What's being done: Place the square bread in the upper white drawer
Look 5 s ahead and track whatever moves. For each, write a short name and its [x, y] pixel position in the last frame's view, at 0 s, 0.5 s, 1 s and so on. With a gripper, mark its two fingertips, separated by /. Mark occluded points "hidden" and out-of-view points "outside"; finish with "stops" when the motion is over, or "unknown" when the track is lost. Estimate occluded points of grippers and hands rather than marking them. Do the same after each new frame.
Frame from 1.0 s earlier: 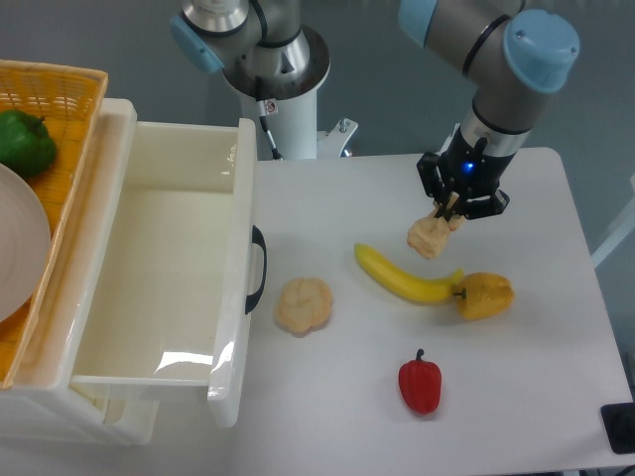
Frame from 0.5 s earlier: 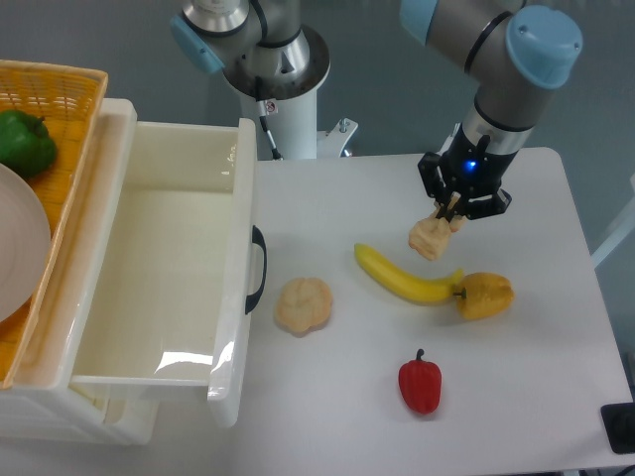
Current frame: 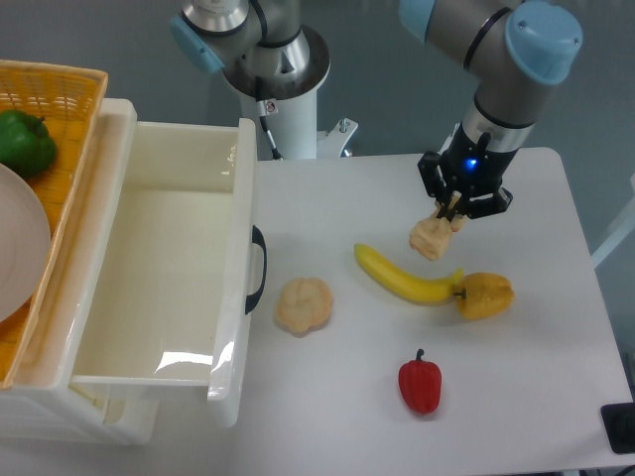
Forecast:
tan ridged bread: [435, 233] [425, 241] [388, 232] [341, 219] [282, 204] [217, 208] [183, 221] [175, 230] [182, 234] [185, 241] [183, 249]
gripper: [450, 216]/[450, 216] [440, 222]/[440, 222] [396, 215]/[396, 215] [348, 203]/[348, 203] [286, 186]/[286, 186] [225, 193]/[216, 190] [197, 201]/[188, 198] [197, 213]/[164, 202] [201, 216]/[162, 202] [208, 226]/[143, 202] [201, 233]/[137, 210]

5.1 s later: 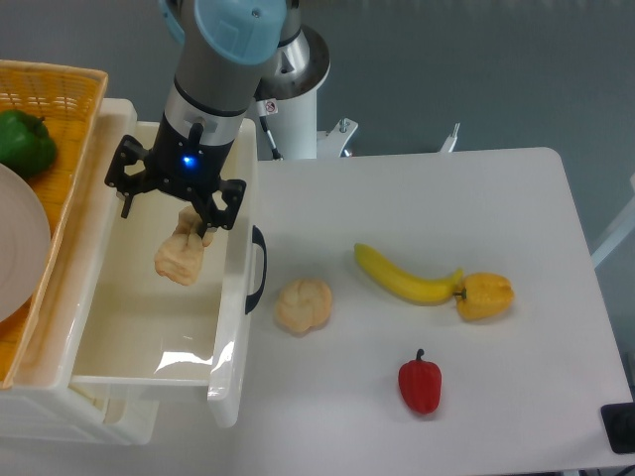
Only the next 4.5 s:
tan ridged bread: [183, 250] [186, 254] [195, 257] [204, 257] [210, 255] [205, 252] [202, 263] [201, 292] [174, 303] [174, 303]
gripper: [201, 233]/[137, 210] [204, 240]/[140, 217] [211, 242]/[146, 218] [222, 243]/[156, 218] [230, 241]/[164, 218] [227, 236]/[160, 213] [216, 237]/[150, 213] [208, 239]/[142, 213] [242, 239]/[176, 216] [321, 226]/[255, 201]

